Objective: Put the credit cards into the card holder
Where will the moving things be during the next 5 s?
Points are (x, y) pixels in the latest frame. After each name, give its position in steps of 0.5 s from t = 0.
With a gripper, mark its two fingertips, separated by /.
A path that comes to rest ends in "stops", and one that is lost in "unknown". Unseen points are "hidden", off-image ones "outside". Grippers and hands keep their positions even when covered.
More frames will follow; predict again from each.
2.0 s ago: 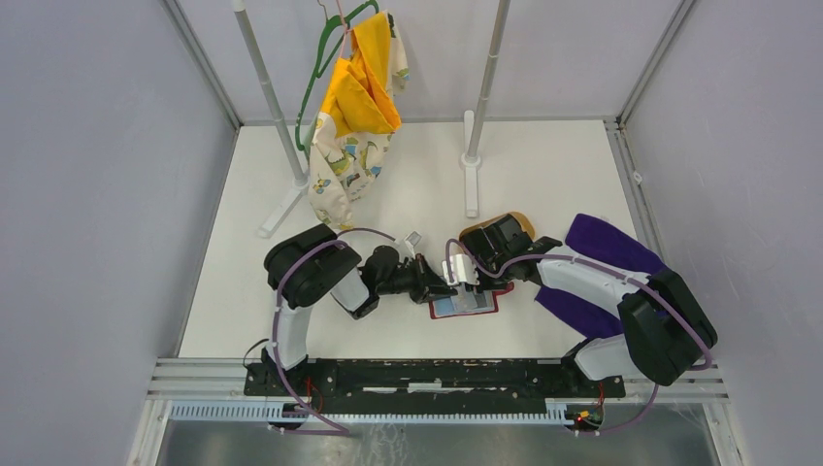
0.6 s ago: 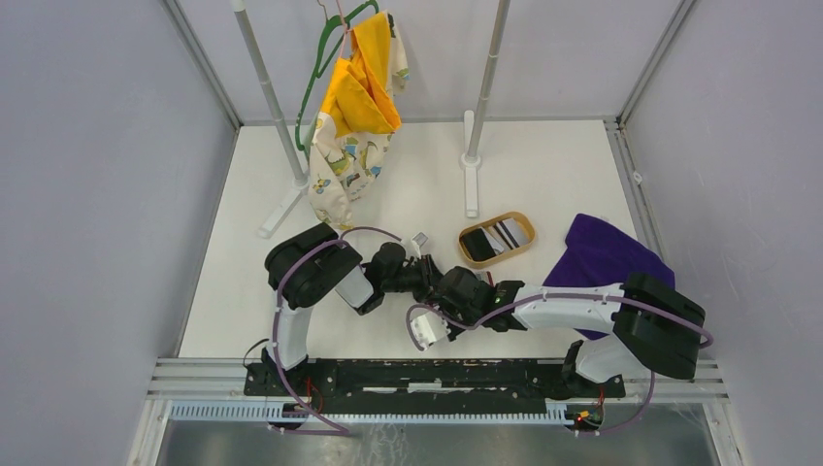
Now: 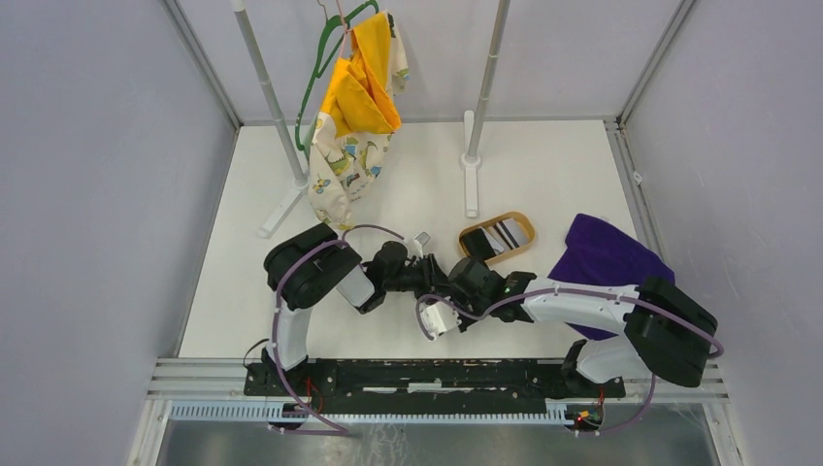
robot's left gripper: (460, 297)/(463, 295) (457, 295)/(461, 292) (453, 295)/(453, 295) (462, 296)/(462, 296) (452, 288)/(457, 288) (405, 299)/(424, 300) (420, 306)/(437, 302) (441, 302)/(454, 298) (453, 298)/(464, 296) (472, 290)/(483, 290) (476, 298)/(477, 298)
robot's right gripper: (461, 302)/(461, 302) (472, 293)/(472, 293) (476, 293)/(476, 293) (479, 286)/(479, 286) (495, 282)/(495, 280) (496, 291)/(495, 290) (495, 292)/(495, 290) (495, 292)/(495, 291) (492, 292)/(492, 291) (489, 293)/(489, 287) (491, 278)/(494, 266)

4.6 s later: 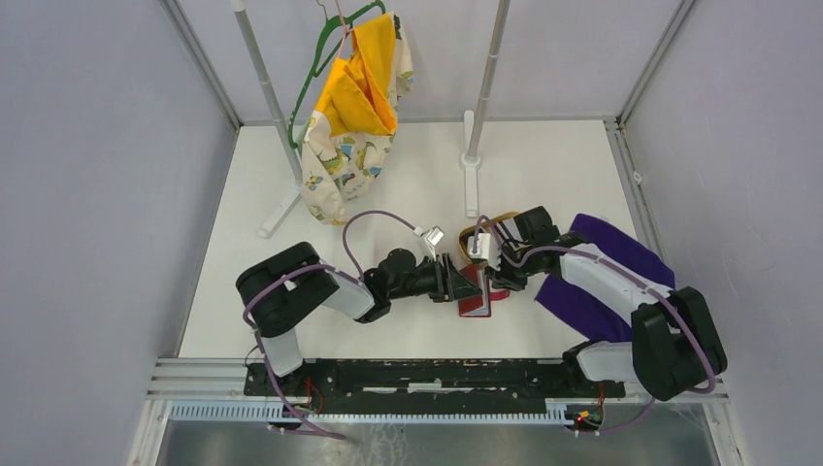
red card holder: (475, 292) (475, 293) (476, 293) (467, 304) (457, 314) (453, 321) (459, 322) (464, 323) stops
robot's left gripper: (474, 292)/(481, 292) (477, 299)/(478, 299) (473, 297)/(478, 297) (434, 279)/(451, 282) (424, 295)/(436, 302) (442, 305)/(442, 305) (440, 312)/(440, 312) (447, 313)/(447, 313) (448, 312)/(448, 312) stops
robot's right gripper: (492, 286)/(493, 280) (485, 284)/(489, 268) (483, 287)/(486, 279) (465, 294)/(466, 285) (454, 309)/(449, 299) (459, 310)/(453, 299) (475, 289)/(476, 266) (477, 296)/(479, 285) (479, 297)/(480, 293) (479, 295)/(479, 295) (473, 298)/(473, 298)

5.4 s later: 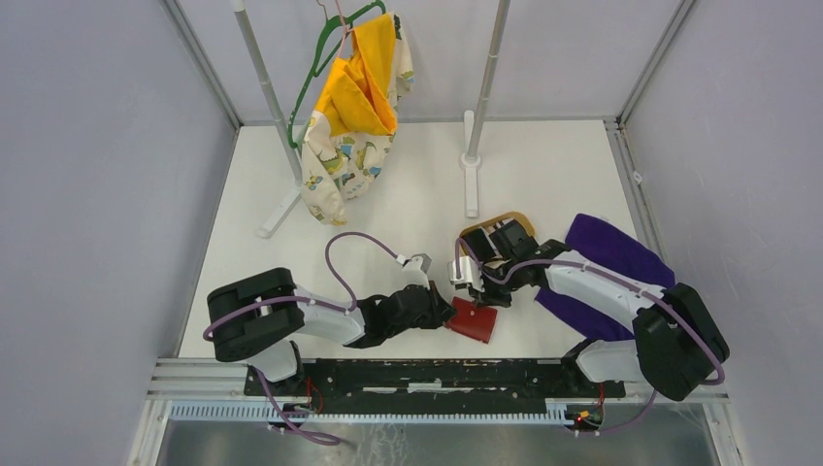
robot's right gripper: (475, 306)/(475, 306) (472, 311)/(472, 311) (472, 313)/(472, 313) (472, 313)/(472, 313) (472, 313)/(472, 313) (472, 313)/(472, 313) (470, 317)/(470, 317) (471, 318)/(471, 318) (469, 320)/(469, 320) (471, 326)/(471, 326) (473, 326)/(473, 326)

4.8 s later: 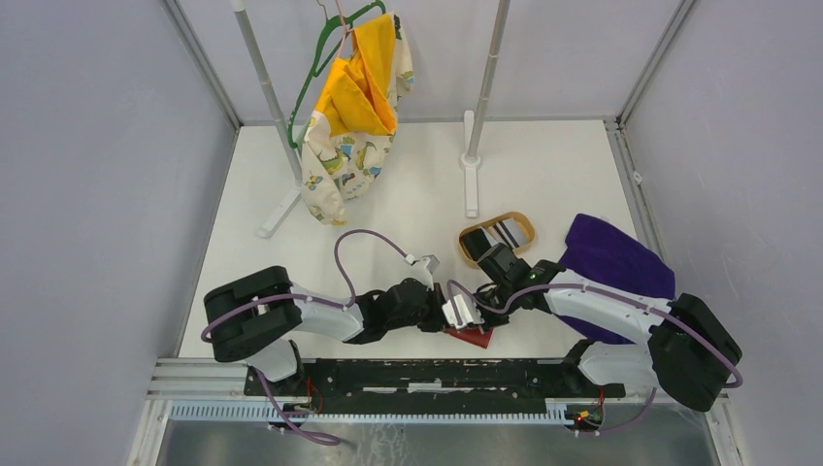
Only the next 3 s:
robot's left gripper: (461, 319)/(461, 319) (468, 311)/(468, 311) (477, 310)/(477, 310) (476, 312)/(476, 312) (475, 312)/(475, 312) (447, 273)/(456, 278) (366, 241)/(394, 250)
robot's right gripper: (472, 326)/(472, 326) (477, 329)/(476, 326) (483, 334)/(480, 325) (477, 316)/(477, 316) (479, 319)/(479, 315) (506, 265)/(522, 229) (527, 210)/(564, 180)

